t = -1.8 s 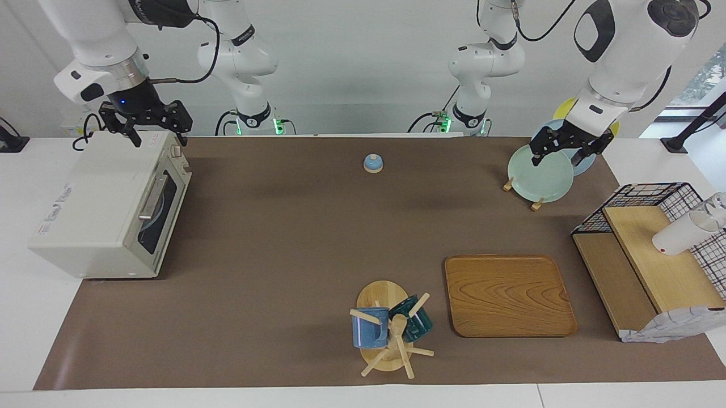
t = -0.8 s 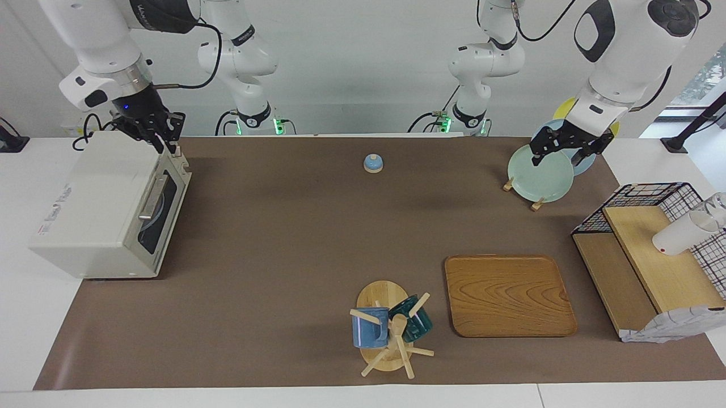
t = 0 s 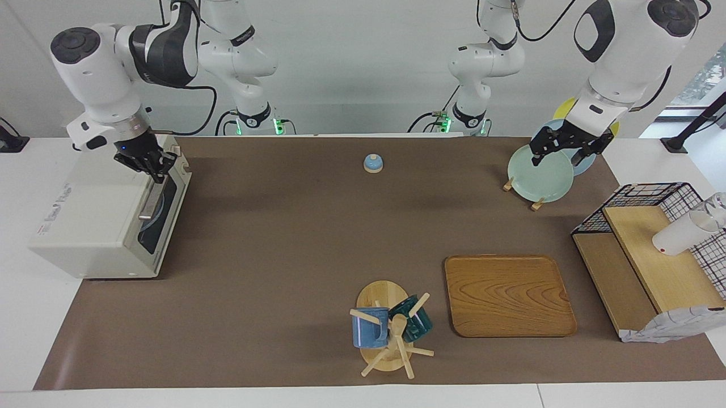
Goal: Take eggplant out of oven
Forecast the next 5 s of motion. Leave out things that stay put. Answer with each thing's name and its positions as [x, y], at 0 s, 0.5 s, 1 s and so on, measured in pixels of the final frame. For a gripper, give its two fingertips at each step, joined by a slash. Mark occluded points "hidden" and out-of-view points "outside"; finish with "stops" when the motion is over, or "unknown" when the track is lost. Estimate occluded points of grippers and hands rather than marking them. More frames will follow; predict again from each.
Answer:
toaster oven door: [160, 215] [160, 215] [160, 215] [161, 215] [166, 216] [171, 217] [180, 219] [185, 221] [190, 224] [195, 228] [197, 230]
robot's right gripper: [159, 180]/[160, 181] [158, 189]/[158, 189] [161, 193]/[161, 193] [165, 194]/[166, 194] [175, 196]/[175, 196] [185, 200]/[185, 200] [204, 208]/[205, 208] [211, 214]/[212, 214] [219, 219]/[219, 219] [229, 230]/[230, 230] [231, 234]/[231, 233]

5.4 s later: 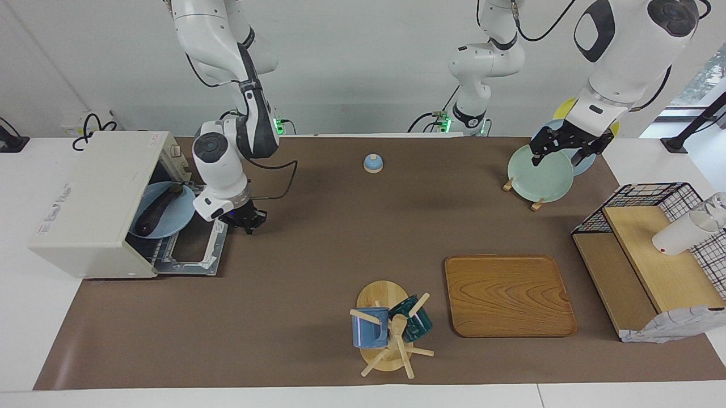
light blue plate: [160, 211] [160, 211] [160, 211] [160, 211] [160, 211] [160, 211] [168, 212] [205, 208] [252, 204] [289, 200] [337, 201]
dark purple eggplant: [155, 211] [155, 211] [155, 211] [155, 211] [155, 211] [155, 211] [161, 212] [197, 210] [245, 205] [281, 200] [329, 199]
robot's right gripper: [249, 233]/[249, 233] [244, 221]/[244, 221] [197, 206]/[216, 208] [189, 207]/[203, 208] [186, 210]/[200, 210] [193, 211]/[197, 211] [198, 202]/[199, 202] [235, 200]/[236, 200] [289, 196]/[290, 196] [316, 194]/[317, 194] [380, 202]/[381, 202]

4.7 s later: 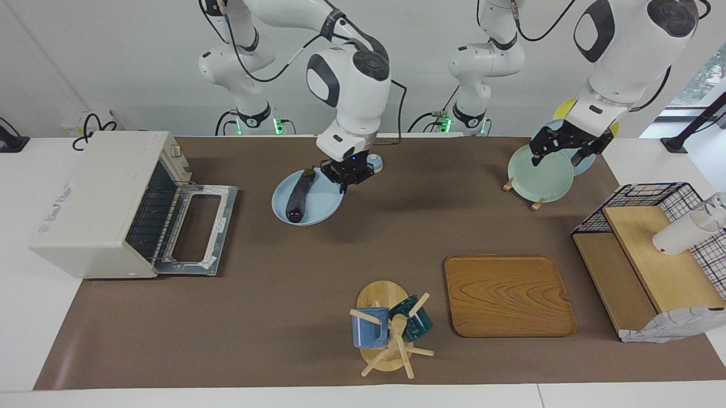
toaster oven door: [197, 230] [197, 230] [197, 230] [197, 230] [197, 230] [197, 230] [197, 230] [197, 230] [194, 227] [177, 219] [163, 216]
light blue plate: [307, 197] [362, 205] [382, 211] stops
dark purple eggplant: [299, 196] [354, 202] [376, 208] [378, 213] [378, 213] [378, 213] [378, 213] [378, 213] [378, 215] [423, 226] [488, 264]
robot's left gripper: [538, 163]/[575, 162] [542, 163]/[579, 162] [546, 166]/[583, 164] [546, 167]/[583, 165] [531, 167]/[569, 167] [439, 186]/[474, 190] [371, 205]/[401, 211] [362, 209]/[390, 215] [369, 213]/[382, 215] [404, 219]/[412, 220] [486, 252]/[495, 252]
robot's right gripper: [342, 192]/[343, 192] [399, 206]/[399, 206] [412, 213]/[413, 214] [407, 222]/[420, 225] [338, 213]/[343, 214] [265, 221]/[265, 221] [244, 226]/[245, 226] [233, 228]/[233, 228] [228, 224]/[228, 224] [198, 204]/[198, 204] [163, 193]/[163, 193]

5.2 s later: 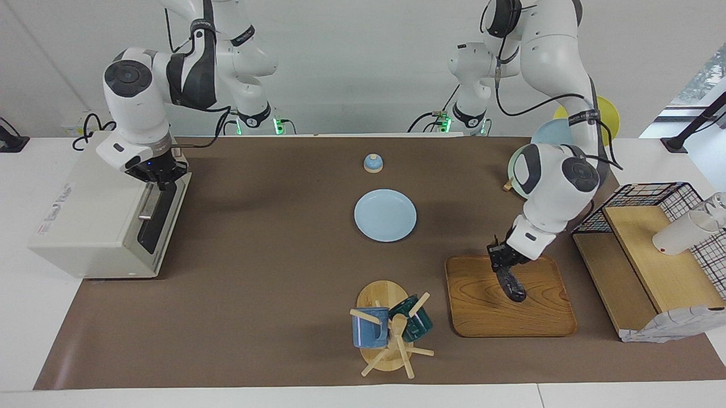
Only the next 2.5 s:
dark purple eggplant: [508, 279] [526, 300] [521, 297] stops
robot's left gripper: [497, 269]/[505, 269] [516, 291]/[525, 291] [509, 288]/[537, 288] [555, 227]/[589, 225] [558, 159]/[595, 157] [536, 157]/[571, 155]
robot's right gripper: [162, 188]/[162, 188] [163, 164]/[167, 164] [163, 161]/[174, 160] [155, 160]/[195, 156] [144, 161]/[185, 158] [135, 155]/[177, 154]

